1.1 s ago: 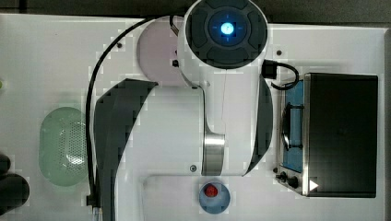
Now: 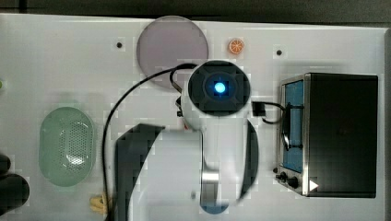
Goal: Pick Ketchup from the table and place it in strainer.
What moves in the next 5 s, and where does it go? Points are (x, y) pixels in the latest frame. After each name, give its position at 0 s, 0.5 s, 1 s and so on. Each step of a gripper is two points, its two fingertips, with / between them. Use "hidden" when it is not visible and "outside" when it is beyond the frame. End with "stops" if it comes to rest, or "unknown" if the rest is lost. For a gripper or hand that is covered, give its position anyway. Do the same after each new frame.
red ketchup bottle: (195, 118) (195, 118) (195, 118) (195, 118) (195, 118) (199, 116) (199, 118) (158, 119) (118, 120) (82, 129) (70, 137)
gripper: (218, 137)/(190, 112) (214, 130)/(185, 125) (213, 117)/(184, 120) (210, 126)/(185, 129) (206, 137)/(187, 140) (208, 129)/(190, 132) (214, 137)/(192, 140) (182, 136)/(156, 140) (131, 139)/(106, 143) (80, 147)/(56, 149) (66, 157)/(43, 156)

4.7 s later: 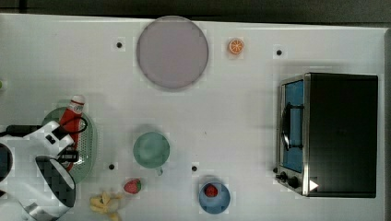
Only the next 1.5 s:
red ketchup bottle: (69, 136) (70, 137) (73, 141) (75, 143)
gripper: (71, 155)/(47, 155) (67, 158)/(44, 157) (74, 155)/(45, 152) (73, 142)/(40, 132)

